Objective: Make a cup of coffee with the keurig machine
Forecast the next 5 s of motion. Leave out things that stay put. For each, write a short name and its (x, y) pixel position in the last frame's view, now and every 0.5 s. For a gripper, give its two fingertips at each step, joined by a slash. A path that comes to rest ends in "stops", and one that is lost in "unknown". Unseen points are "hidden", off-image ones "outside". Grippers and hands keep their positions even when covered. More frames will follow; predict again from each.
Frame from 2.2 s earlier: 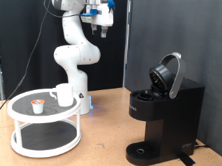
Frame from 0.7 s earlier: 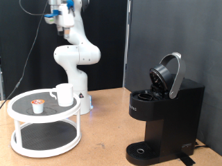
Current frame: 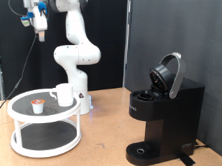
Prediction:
white coffee pod with orange top: (38, 106) (38, 106) (38, 106) (38, 106) (38, 106) (38, 106) (38, 106) (38, 106) (37, 105) (36, 98) (38, 91)
gripper: (39, 38)/(41, 41) (38, 43)/(41, 46) (37, 63)/(38, 67) (37, 71)/(38, 76) (37, 84)/(37, 89) (37, 95)/(37, 101) (37, 102)/(37, 108) (37, 104)/(38, 110) (37, 106)/(37, 108) (36, 98)/(36, 101) (35, 89)/(35, 91)

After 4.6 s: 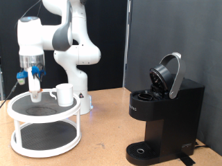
white coffee pod with orange top: (36, 95) (39, 90) (66, 84) (80, 81) (95, 77) (111, 69) (127, 61) (138, 57) (140, 63) (140, 74) (141, 86)
gripper: (35, 95)/(35, 97) (38, 89)/(38, 92) (65, 85)/(65, 87) (77, 81)/(77, 83) (97, 77)/(97, 78) (106, 69)/(107, 71) (124, 62)/(126, 63) (139, 57)/(141, 58) (138, 63)/(141, 63) (139, 78)/(141, 79) (140, 87)/(142, 89)

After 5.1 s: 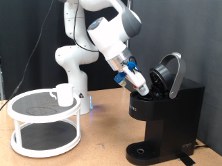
white coffee pod with orange top: (142, 89) (143, 91) (145, 95) (146, 96) stops
gripper: (140, 88)/(142, 90) (141, 92)/(143, 94) (140, 93)/(145, 96) (136, 83)/(142, 88) (135, 77)/(140, 81) (134, 63)/(140, 65) (132, 57)/(137, 58) (144, 42)/(152, 43) (162, 32)/(171, 32) (166, 32)/(175, 32) (176, 35)/(187, 36)

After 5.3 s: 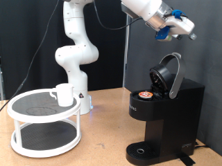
black Keurig lid with silver handle: (167, 75) (167, 75) (167, 75) (167, 75) (167, 75) (165, 75) (161, 77) (156, 81) (153, 87) (152, 90) (152, 91)
gripper: (181, 39)/(192, 39) (187, 43)/(196, 44) (189, 45)/(192, 45) (188, 50)/(188, 50) (182, 52)/(182, 52) (175, 53)/(175, 53) (166, 53)/(166, 53) (149, 61)/(149, 61) (136, 75)/(136, 75) (131, 89)/(131, 89) (131, 93)/(131, 93)

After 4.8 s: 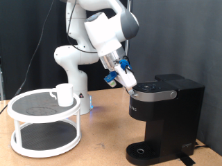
gripper: (131, 93)/(131, 93) (134, 93)/(134, 93) (134, 90)/(134, 90) (135, 79)/(135, 79) (124, 79)/(124, 79) (106, 79)/(106, 79) (100, 76)/(100, 76) (85, 69)/(85, 69) (75, 66)/(75, 66) (60, 65)/(60, 65) (50, 63)/(50, 63)

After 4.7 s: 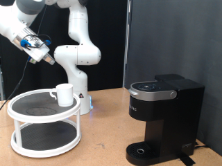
white mug: (63, 95) (63, 95) (63, 95) (63, 95) (63, 95) (63, 95) (63, 95) (63, 94) (63, 92) (63, 83) (72, 84)
gripper: (54, 63)/(54, 63) (50, 64)/(50, 64) (51, 70)/(51, 70) (52, 77)/(52, 78) (52, 82)/(50, 85) (54, 88)/(52, 92) (56, 90)/(53, 94) (55, 92)/(54, 93) (55, 92)/(55, 92) (55, 84)/(55, 84) (59, 84)/(59, 84)

